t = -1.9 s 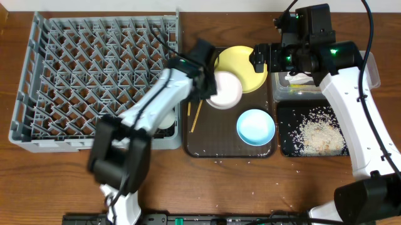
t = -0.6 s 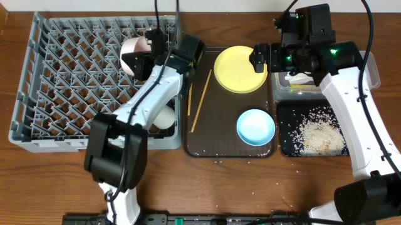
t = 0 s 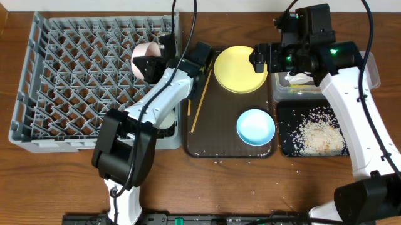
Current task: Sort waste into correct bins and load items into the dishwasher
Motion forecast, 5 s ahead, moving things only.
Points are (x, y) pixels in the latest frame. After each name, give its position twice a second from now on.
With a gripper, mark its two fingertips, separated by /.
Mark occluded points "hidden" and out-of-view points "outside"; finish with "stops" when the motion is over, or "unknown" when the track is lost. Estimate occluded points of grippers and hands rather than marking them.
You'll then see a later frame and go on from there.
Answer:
pale pink bowl: (145, 61) (145, 62) (154, 65) (156, 78) (157, 83) (157, 83) (157, 83) (157, 83) (157, 83) (157, 83) hidden
light blue bowl: (256, 127) (256, 127) (256, 127) (256, 127) (256, 127) (256, 127) (256, 127) (255, 126) (255, 120) (237, 95) (193, 54)
robot's left gripper: (134, 61)/(135, 61) (133, 66)/(133, 66) (140, 73)/(146, 74) (155, 81)/(172, 83) (201, 88)/(221, 84) (222, 111)/(241, 106) (229, 114)/(248, 109) (239, 123)/(249, 121) (245, 122)/(246, 122) (235, 102)/(236, 102) (171, 47)/(172, 47)
robot's right gripper: (251, 58)/(282, 57) (251, 58)/(282, 57) (251, 58)/(282, 57) (251, 58)/(282, 57) (251, 58)/(282, 57) (250, 61)/(280, 61) (307, 40)/(336, 53) (323, 38)/(352, 53) stops

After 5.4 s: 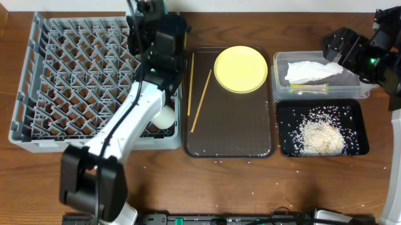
light blue bowl: (146, 14) (142, 27) (144, 32) (151, 39) (156, 44) (158, 48) (161, 49) stops
robot's left gripper: (126, 15)/(128, 15) (128, 23)/(129, 23) (131, 31)/(131, 31) (144, 36)/(146, 36) (143, 39)/(155, 39) (147, 37)/(164, 39) (148, 24)/(174, 27) (169, 33)/(200, 37) (206, 74)/(232, 74) (216, 87)/(233, 84) (217, 82)/(231, 76)

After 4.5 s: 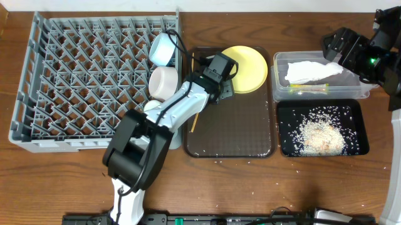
yellow plate: (241, 69) (241, 69) (245, 76) (244, 81) (242, 81) (242, 81) (242, 81) (242, 81) (244, 81) (246, 77) (246, 72)
robot's left gripper: (216, 87)/(233, 84) (217, 82)/(231, 76) (221, 86)/(232, 81) (224, 85)/(225, 85) (212, 66)/(214, 66) (212, 74)/(230, 70) (217, 86)/(233, 81) (219, 87)/(235, 80) (221, 85)/(236, 78) (226, 82)/(227, 82) (220, 84)/(221, 83)

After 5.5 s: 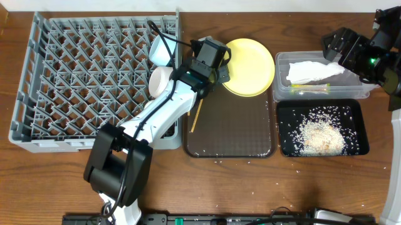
yellow plate: (245, 67) (204, 52) (141, 33) (111, 34) (117, 45) (125, 47) (130, 47) stops
robot's left gripper: (221, 65)/(222, 65) (178, 42)/(179, 41) (102, 30)/(103, 30) (73, 26)/(75, 26) (76, 32)/(77, 32) (92, 27)/(94, 27) (88, 26)/(108, 28) (154, 38)/(176, 41) (208, 83)/(223, 88) (207, 95)/(222, 98) (209, 97)/(214, 98)

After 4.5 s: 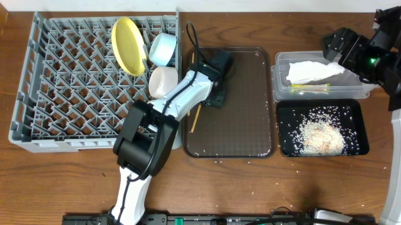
wooden chopstick: (201, 101) (208, 103) (190, 104) (166, 105) (141, 105) (137, 106) (137, 106) (137, 106) (137, 106) (134, 106) (132, 107)
wooden chopstick: (190, 84) (190, 84) (190, 84) (190, 84) (190, 84) (190, 84) (190, 84) (190, 84) (190, 84) (193, 87) (199, 87)
robot's left gripper: (207, 95)/(221, 99) (211, 98)/(214, 99) (213, 105)/(214, 106) (142, 74)/(143, 74) (124, 87)/(137, 87) (170, 67)/(184, 69) (201, 86)/(213, 89) (192, 83)/(203, 86) (193, 84)/(205, 88) (196, 96)/(208, 98) (202, 98)/(204, 98)

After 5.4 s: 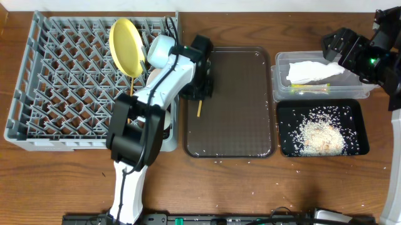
wooden chopstick: (204, 85) (179, 88) (154, 90) (140, 92) stops
robot's left gripper: (205, 96)/(206, 97) (150, 75)/(151, 75) (121, 89)/(137, 90) (127, 79)/(154, 80) (110, 90)/(146, 88) (104, 88)/(144, 87) (74, 96)/(117, 96) (94, 125)/(131, 127) (101, 130)/(136, 132) stops

